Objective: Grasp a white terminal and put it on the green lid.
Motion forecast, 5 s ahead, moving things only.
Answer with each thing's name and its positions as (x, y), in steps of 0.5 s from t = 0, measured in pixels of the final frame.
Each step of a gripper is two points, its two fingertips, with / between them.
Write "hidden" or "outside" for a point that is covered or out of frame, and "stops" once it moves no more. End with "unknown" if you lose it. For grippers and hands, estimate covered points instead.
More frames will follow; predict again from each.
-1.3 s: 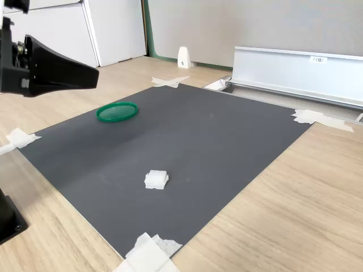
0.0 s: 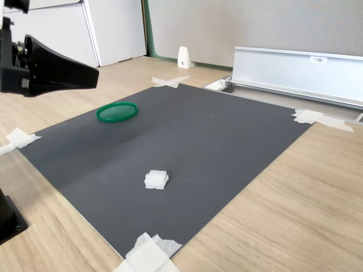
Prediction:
black two-finger gripper: (98, 79)/(97, 78) (96, 78)/(96, 76) (114, 58)/(114, 56) (137, 65)/(140, 63) (141, 119)/(147, 117) (131, 141)/(148, 140) (123, 149)/(162, 147) (128, 159)/(175, 157) (133, 173)/(179, 171) (131, 180)/(177, 177) (134, 185)/(181, 183)

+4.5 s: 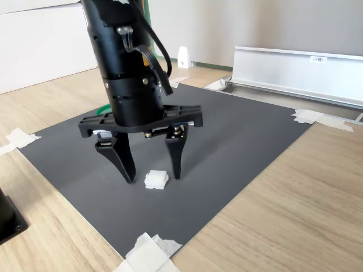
white terminal block: (157, 180) (157, 180) (152, 181) (145, 100) (124, 98) (120, 104) (122, 109) stops
black two-finger gripper: (131, 180)/(177, 177) (134, 185)/(181, 183) (141, 185)/(165, 184) (133, 104)/(157, 100) (114, 102)/(133, 97) (112, 108)/(128, 103) (115, 114)/(130, 109) (107, 94)/(131, 86) outside outside (86, 49)/(86, 47)

